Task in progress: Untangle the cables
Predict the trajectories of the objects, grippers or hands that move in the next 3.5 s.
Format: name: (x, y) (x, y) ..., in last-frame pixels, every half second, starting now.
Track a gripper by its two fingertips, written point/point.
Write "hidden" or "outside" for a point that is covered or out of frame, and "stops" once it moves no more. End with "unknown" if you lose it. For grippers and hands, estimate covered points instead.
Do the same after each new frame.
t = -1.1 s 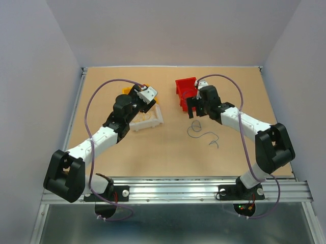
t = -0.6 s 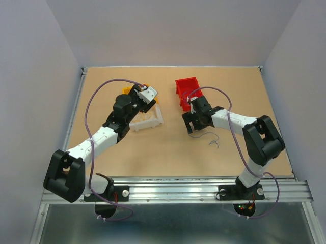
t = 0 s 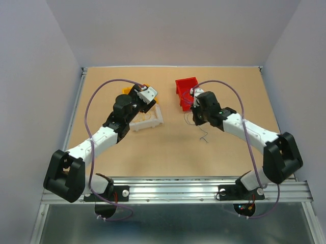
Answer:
thin blue cable: (197, 126) (190, 95) (194, 87) (192, 85) hidden hidden (189, 96) (189, 96)
robot's left gripper: (142, 89)/(152, 97) (142, 89)/(152, 98) (143, 89)/(152, 98) (143, 89)/(152, 98) (143, 90)/(152, 98) (141, 89)/(151, 97) (113, 84)/(132, 91) (103, 110)/(122, 114)
robot's right gripper: (194, 118)/(194, 118) (197, 91)/(197, 91) (194, 77)/(194, 77) (196, 80)/(196, 80) (188, 97)/(188, 97) (190, 90)/(201, 89) (206, 97)/(223, 95) (234, 109)/(250, 108)

